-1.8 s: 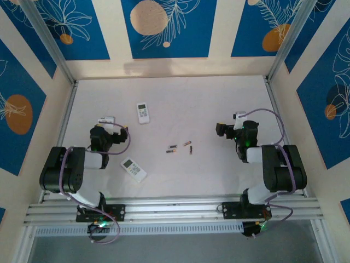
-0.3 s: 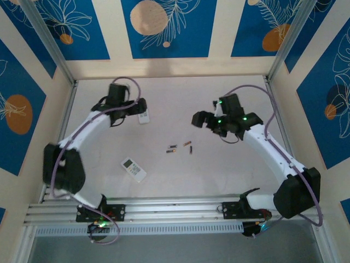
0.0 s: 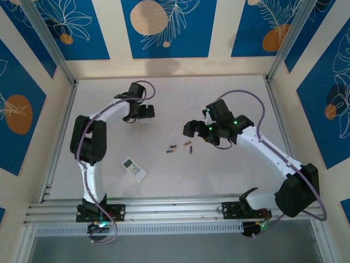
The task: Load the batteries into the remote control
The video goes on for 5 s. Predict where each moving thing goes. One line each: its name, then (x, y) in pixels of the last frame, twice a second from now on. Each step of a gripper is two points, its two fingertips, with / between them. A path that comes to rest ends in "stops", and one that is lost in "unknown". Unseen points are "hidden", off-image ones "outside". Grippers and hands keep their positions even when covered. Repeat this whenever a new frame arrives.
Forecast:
white remote control: (143, 113) (144, 113) (149, 99) (158, 83) (166, 67) (172, 73) (164, 90) (155, 96) (153, 90) (153, 87) (151, 85)
white battery cover: hidden hidden hidden hidden hidden (177, 94) (169, 103) (162, 107) (161, 102) (163, 97) (164, 97)
robot's left gripper: (133, 117)/(150, 114) (140, 114)/(150, 112) (147, 97)/(155, 94) (164, 76)/(166, 71) (168, 68)/(167, 63) (165, 78)/(169, 68) (153, 91)/(162, 84) (157, 92)/(159, 90) (154, 81)/(155, 81) (153, 78)/(154, 77) (150, 79)/(151, 77)
robot's right gripper: (186, 133)/(203, 138) (190, 134)/(208, 140) (192, 120)/(208, 127) (166, 87)/(173, 94) (164, 81)/(166, 85) (168, 86)/(171, 87) (165, 109)/(173, 102) (155, 112)/(168, 102) (174, 95)/(183, 103) (164, 92)/(167, 97) (164, 94)/(166, 97)

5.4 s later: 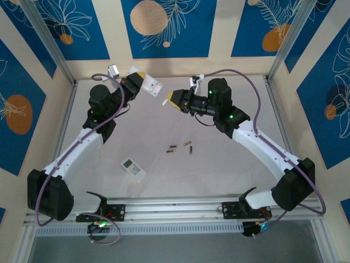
white remote control: (145, 81) (145, 93) (156, 109) (162, 109) (160, 114) (155, 131) (152, 139) stops
white battery cover: (167, 101) (160, 152) (153, 161) stops
black and copper battery: (173, 146) (177, 144) (178, 144) (178, 144) (178, 144) (178, 144) (178, 144) (178, 143) (179, 142) (182, 144) (182, 144)
black and copper battery: (171, 151) (171, 154) (170, 160) (169, 165) (169, 168) (169, 171) stops
robot's left gripper: (143, 75)/(144, 74) (142, 87)/(143, 86) (158, 105)/(159, 104) (165, 104)/(166, 103) (132, 108)/(149, 110) (121, 128)/(139, 126) (130, 135)/(145, 131) (130, 128)/(145, 125) stops
robot's right gripper: (168, 97)/(169, 98) (199, 103)/(200, 103) (166, 130)/(178, 117) (161, 118)/(168, 110) (168, 117)/(170, 107) (158, 137)/(157, 129) (157, 140)/(157, 129) (171, 127)/(178, 129) (174, 139)/(178, 141) (173, 136)/(178, 138) (178, 139)/(187, 139)

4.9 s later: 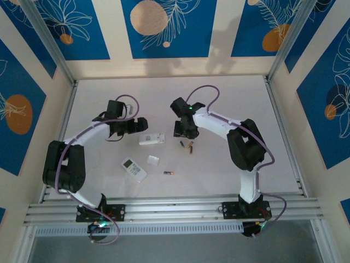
black and copper battery: (182, 144) (182, 144) (175, 140) (163, 133) (161, 137) stops
robot's left gripper: (130, 129)/(145, 126) (132, 131)/(146, 127) (139, 139)/(150, 136) stops
robot's right gripper: (178, 136)/(187, 137) (179, 141)/(184, 141) (179, 141)/(181, 141) (162, 129)/(163, 129) (160, 136)/(162, 136) (159, 137)/(163, 138) (161, 139)/(163, 139) (160, 138)/(162, 138) stops

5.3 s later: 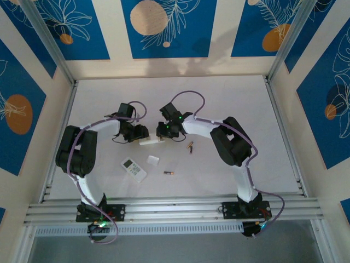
black and copper battery: (191, 150) (191, 150) (191, 150) (191, 150) (191, 150) (191, 150) (189, 157) (189, 164) (189, 167) stops
robot's left gripper: (140, 139)/(148, 136) (140, 139)/(148, 136) (139, 138)/(151, 135) (133, 124)/(150, 122) (132, 124)/(149, 123) (133, 125)/(149, 123) (132, 123)/(149, 121) (132, 124)/(148, 122) (132, 125)/(149, 123) stops
robot's right gripper: (159, 134)/(162, 134) (160, 134)/(163, 134) (167, 129)/(171, 130) (191, 139)/(196, 141) (190, 147)/(194, 147) (191, 148)/(193, 149) (183, 146)/(184, 145) (188, 168)/(188, 166) (184, 164)/(183, 159) (192, 153)/(197, 156) (189, 162)/(193, 166)

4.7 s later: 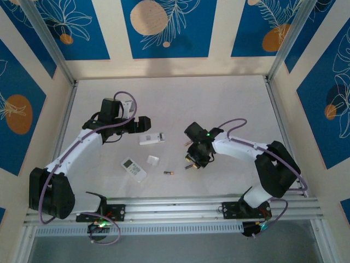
black and copper battery: (189, 167) (189, 167) (190, 167) (177, 150) (163, 134) stops
robot's left gripper: (134, 126)/(150, 124) (135, 126)/(150, 124) (135, 126)/(151, 125) (138, 137)/(151, 133) (140, 143)/(150, 139) (140, 143)/(149, 140) (139, 143)/(149, 139) (139, 134)/(150, 131) (140, 136)/(149, 134) stops
robot's right gripper: (190, 160)/(195, 164) (188, 163)/(193, 167) (192, 164)/(193, 165) (175, 133)/(176, 133) (165, 130)/(166, 130) (163, 134)/(165, 134) (162, 135)/(166, 136) (161, 132)/(166, 132) (163, 133)/(166, 133) (163, 134)/(164, 134) (161, 136)/(161, 136)

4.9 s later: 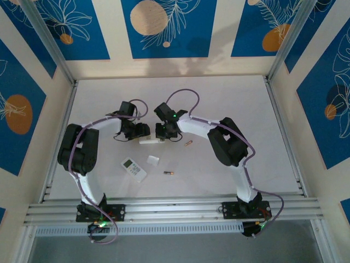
black and copper battery: (163, 137) (163, 137) (163, 137) (163, 137) (164, 136) (165, 136) (176, 135) (170, 130) (165, 135) (163, 137) (163, 138)
robot's right gripper: (161, 136)/(161, 136) (159, 136)/(161, 136) (163, 131)/(166, 131) (164, 134)/(167, 134) (163, 133)/(166, 133) (165, 136)/(173, 134) (174, 134)/(177, 133) (170, 128)/(171, 128) (164, 132)/(165, 133) stops

